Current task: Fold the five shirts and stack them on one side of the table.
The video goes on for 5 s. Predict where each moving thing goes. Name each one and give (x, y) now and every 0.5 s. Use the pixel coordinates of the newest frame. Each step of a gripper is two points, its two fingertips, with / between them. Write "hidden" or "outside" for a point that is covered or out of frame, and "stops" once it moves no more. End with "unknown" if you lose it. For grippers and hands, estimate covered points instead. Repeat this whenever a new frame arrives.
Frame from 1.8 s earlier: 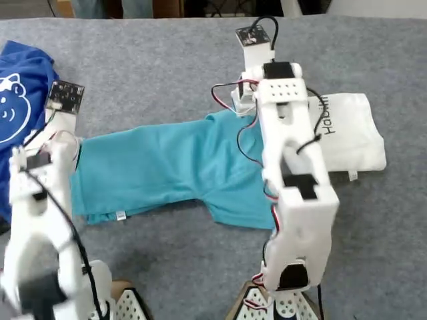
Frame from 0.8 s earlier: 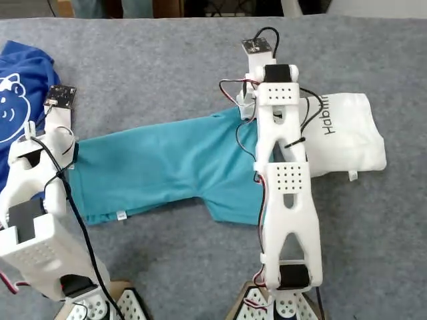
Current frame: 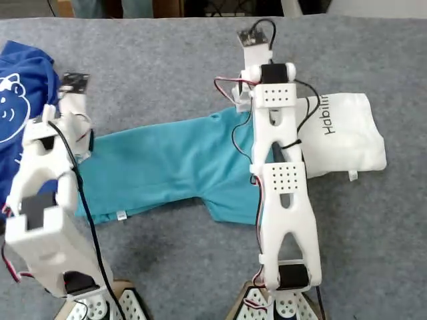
left gripper: (85, 153)/(90, 153) (77, 146)/(82, 146) (82, 156)/(87, 156) (90, 184)/(95, 184) (92, 197)/(97, 197) (81, 189)/(87, 189) (88, 188)/(93, 188) (91, 187)/(97, 187) (90, 187)/(95, 187) (97, 196)/(102, 196) (100, 201)/(106, 201)
right gripper: (251, 109)/(246, 110) (252, 116)/(247, 117) (258, 105)/(252, 105) (258, 113)/(253, 114) (260, 130)/(255, 131) (261, 139)/(256, 139) (259, 145)/(254, 146) (263, 151)/(258, 151) (269, 146)/(264, 147) (267, 163)/(262, 163) (274, 169)/(269, 169)

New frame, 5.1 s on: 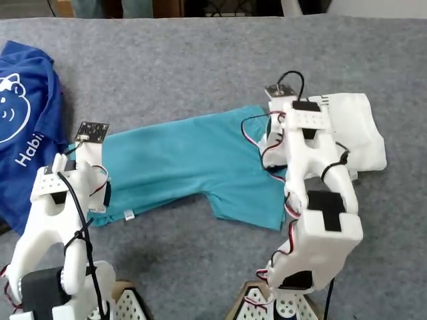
left gripper: (101, 202)/(106, 202) (97, 196)/(102, 196) (89, 197)/(94, 197) (84, 188)/(89, 187) stops
right gripper: (276, 169)/(271, 169) (264, 160)/(258, 161) (264, 192)/(260, 196) (261, 201)/(258, 207) (261, 202)/(259, 215) (254, 217)/(253, 233) (253, 216)/(252, 232) (250, 211)/(249, 222) (248, 207)/(247, 215) (248, 210)/(248, 215) (244, 192)/(243, 196)

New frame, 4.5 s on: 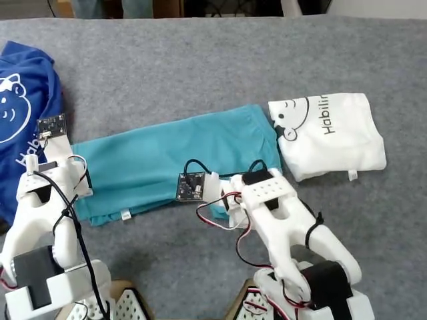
teal shirt: (184, 165) (182, 163) (180, 162) (177, 160) (173, 159) stops
left gripper: (83, 185)/(88, 184) (83, 185)/(88, 184) (83, 185)/(88, 184) (83, 185)/(88, 184) (83, 185)/(88, 184) (83, 185)/(88, 184) (86, 188)/(91, 187) (97, 193)/(102, 192) (93, 166)/(99, 166) (92, 155)/(97, 155) (81, 152)/(86, 152)
right gripper: (248, 210)/(248, 215) (244, 192)/(243, 196) (240, 173)/(239, 178) (236, 156)/(235, 161) (233, 138)/(230, 149) (242, 114)/(233, 142) (251, 132)/(241, 148) (247, 146)/(242, 150) (227, 140)/(222, 143) (206, 142)/(201, 145) (203, 133)/(197, 136)

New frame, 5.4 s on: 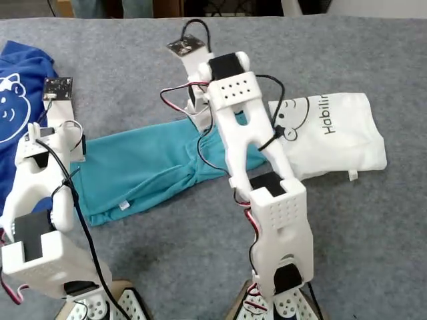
teal shirt: (171, 158) (171, 159) (171, 160) (171, 160) (171, 160) (169, 160) (164, 161) (167, 157) (186, 155) (206, 153) (207, 151)
left gripper: (77, 155)/(83, 155) (79, 159)/(85, 159) (58, 163)/(65, 163) (49, 171)/(67, 176) (58, 187)/(91, 193) (70, 194)/(92, 196) (73, 190)/(81, 192) (86, 165)/(92, 165) (138, 156)/(144, 157) (197, 155)/(202, 156) (220, 150)/(226, 152)
right gripper: (211, 131)/(206, 133) (205, 147)/(199, 149) (224, 132)/(219, 134) (233, 124)/(228, 125) (226, 125)/(221, 127) (220, 126)/(214, 128) (222, 119)/(216, 121) (264, 101)/(258, 102) (324, 99)/(318, 99) (373, 102)/(368, 100) (373, 102)/(368, 100)

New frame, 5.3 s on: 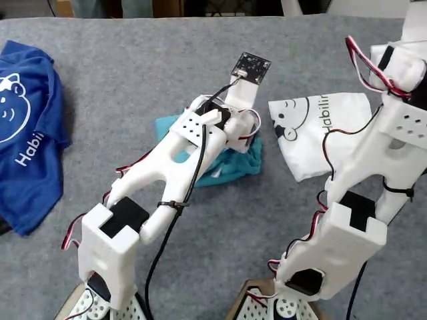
left gripper: (234, 147)/(240, 149) (156, 96)/(163, 97) (76, 127)/(83, 125) (102, 144)/(108, 143) (123, 158)/(129, 158) (123, 158)/(128, 158) (121, 158)/(126, 158) (120, 158)/(126, 158) (120, 158)/(125, 158) (128, 152)/(134, 152) (150, 136)/(155, 137)
right gripper: (373, 102)/(368, 100) (284, 94)/(278, 94) (193, 129)/(187, 131) (213, 129)/(207, 131) (234, 123)/(229, 125) (261, 97)/(256, 98) (197, 122)/(192, 125) (220, 138)/(214, 140) (242, 155)/(237, 156) (261, 164)/(256, 165) (275, 164)/(270, 164)

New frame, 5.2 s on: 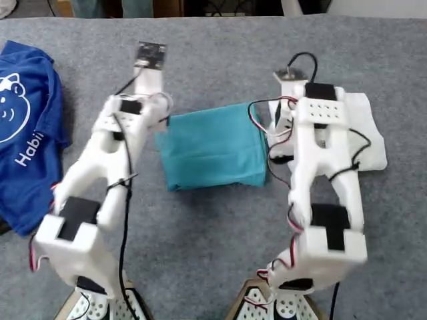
left gripper: (159, 130)/(164, 131) (164, 133)/(169, 134) (167, 135)/(172, 136) (162, 138)/(167, 139) (159, 162)/(164, 164) (156, 178)/(162, 180) (158, 157)/(163, 159) (160, 137)/(165, 138) (159, 127)/(165, 128) (148, 128)/(153, 129) (127, 141)/(133, 141)
right gripper: (281, 163)/(276, 163) (272, 178)/(267, 179) (272, 173)/(267, 174) (268, 121)/(263, 122) (261, 116)/(255, 117) (255, 117)/(250, 118) (258, 142)/(253, 143) (261, 167)/(255, 168) (267, 169)/(261, 170) (267, 163)/(261, 163) (250, 161)/(244, 161)

